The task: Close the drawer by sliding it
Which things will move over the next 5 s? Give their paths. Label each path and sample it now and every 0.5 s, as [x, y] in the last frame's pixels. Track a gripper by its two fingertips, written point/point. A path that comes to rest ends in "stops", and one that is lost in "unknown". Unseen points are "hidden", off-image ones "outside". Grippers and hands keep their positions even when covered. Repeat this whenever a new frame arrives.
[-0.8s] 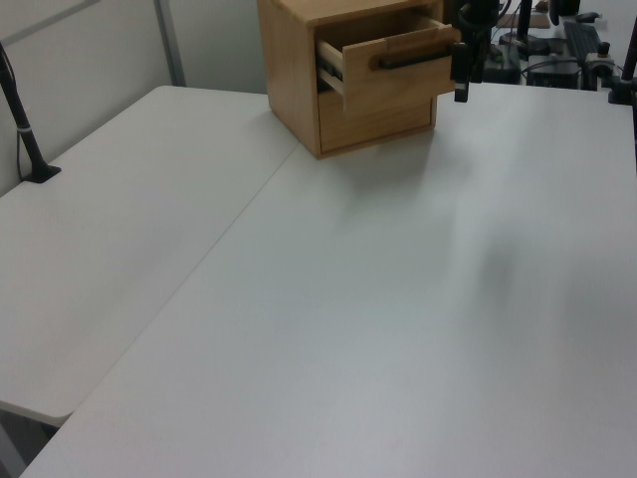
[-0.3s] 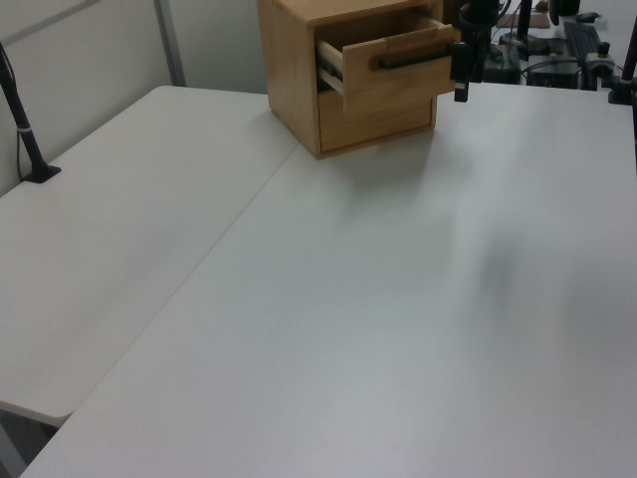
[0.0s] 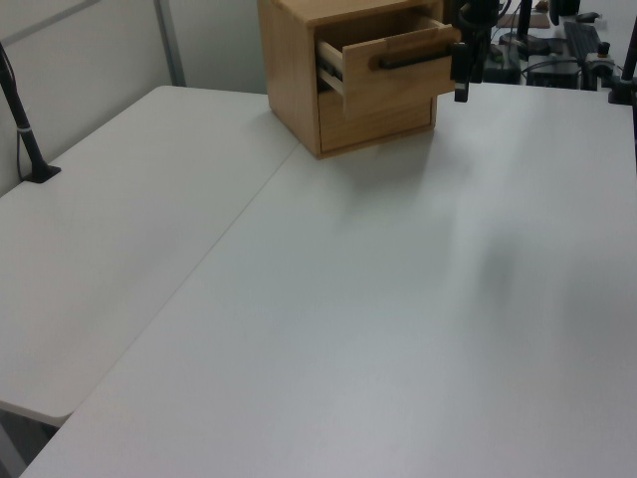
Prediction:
wooden drawer with black handle: [392, 56] [392, 56] [392, 56] [392, 56] [391, 55] [385, 51] [375, 46] stops
gripper: [475, 84]/[461, 101] [468, 98]/[466, 102] [465, 100]/[465, 100] [432, 107]/[431, 107] [406, 94]/[405, 94] [393, 77]/[391, 77] [373, 61]/[372, 61] [373, 57]/[373, 57] [378, 71]/[378, 71] [413, 94]/[413, 94] [468, 82]/[467, 83]

